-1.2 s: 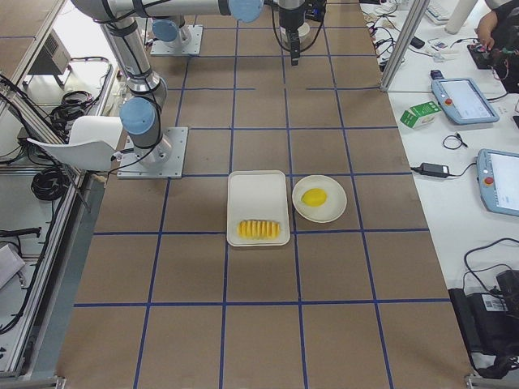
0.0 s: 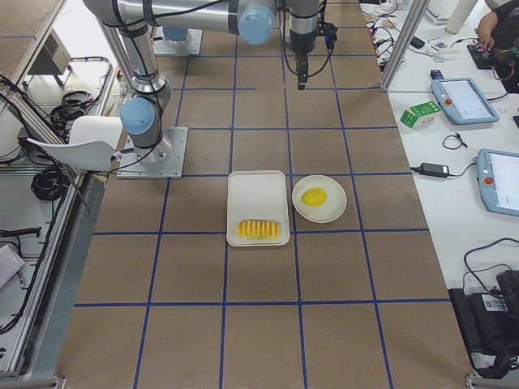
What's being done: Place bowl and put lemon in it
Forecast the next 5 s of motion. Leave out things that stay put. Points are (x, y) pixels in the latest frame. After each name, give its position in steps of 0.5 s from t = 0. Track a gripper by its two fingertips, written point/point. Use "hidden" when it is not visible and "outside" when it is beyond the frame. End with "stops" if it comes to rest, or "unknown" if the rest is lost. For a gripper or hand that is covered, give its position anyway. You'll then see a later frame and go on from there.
white bowl: (295, 32) (295, 32) (295, 32) (296, 32) (297, 32) (295, 37) (294, 43) (292, 49) (290, 68) (290, 76) (290, 80)
yellow lemon: (314, 197) (314, 197) (314, 197) (314, 197) (314, 197) (307, 173) (300, 147) (292, 120) (292, 103) (290, 78) (286, 51)
right gripper (near arm): (301, 90)/(301, 83) (312, 138)/(312, 129) (324, 185)/(322, 175) (323, 198)/(321, 187) (318, 203)/(317, 192) (311, 180)/(310, 169) (303, 154)/(303, 142) (295, 128)/(295, 116) (295, 111)/(295, 99) (291, 85)/(291, 74) (285, 57)/(286, 47)
left gripper (far arm): outside outside (295, 30)/(296, 24) (296, 28)/(296, 23) (296, 25)/(297, 21) (295, 30)/(295, 27) (293, 36)/(294, 33) (292, 42)/(292, 39) (290, 61)/(290, 58) stops

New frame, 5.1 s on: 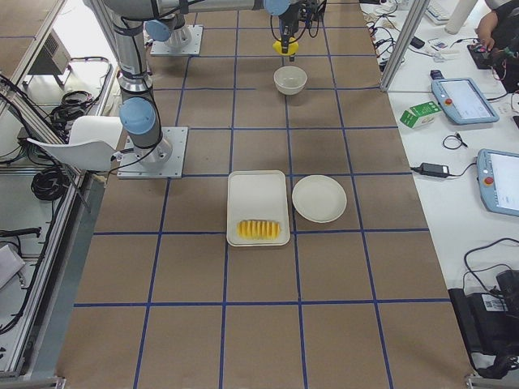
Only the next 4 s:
yellow lemon: (285, 47) (288, 58) (291, 69) (293, 78) stops
right gripper (near arm): (285, 53)/(285, 44) (288, 64)/(288, 55) (291, 75)/(291, 66) (292, 80)/(292, 72) (285, 69)/(286, 61) (279, 57)/(279, 51) (278, 56)/(278, 50) (278, 58)/(278, 52) (279, 60)/(279, 55)

